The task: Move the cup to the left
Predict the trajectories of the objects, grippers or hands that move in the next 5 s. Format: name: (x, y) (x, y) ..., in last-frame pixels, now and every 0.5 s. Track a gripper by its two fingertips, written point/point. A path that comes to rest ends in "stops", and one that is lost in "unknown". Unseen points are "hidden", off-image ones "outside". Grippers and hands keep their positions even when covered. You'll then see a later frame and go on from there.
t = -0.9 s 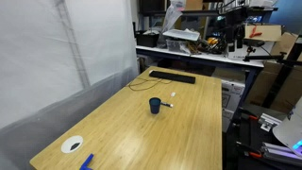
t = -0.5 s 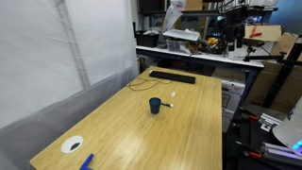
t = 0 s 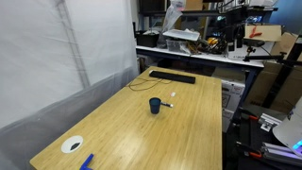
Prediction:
gripper: (238, 48)/(232, 51) (230, 57)/(226, 61) (209, 61)/(208, 67) (206, 62)/(206, 67) (195, 65)/(195, 71) (174, 71)/(176, 78) (164, 79)/(167, 86) (161, 86)/(164, 93) (157, 89)/(161, 97) (157, 92)/(160, 100) (152, 100)/(153, 109)

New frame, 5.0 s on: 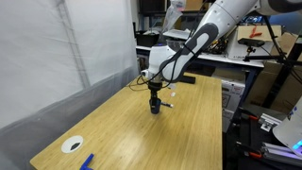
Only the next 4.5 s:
dark blue cup: (155, 105) (155, 105) (155, 105) (156, 105) (156, 105) (151, 107) (149, 115) (148, 123) (148, 126) (148, 127)
gripper: (152, 100)/(153, 109) (152, 99)/(151, 108) (157, 101)/(156, 110) (158, 105)/(156, 113) (154, 108)/(154, 112) (151, 109)/(151, 109) (149, 119)/(149, 120) (148, 126)/(148, 127) (149, 131)/(150, 134) (150, 127)/(152, 138)

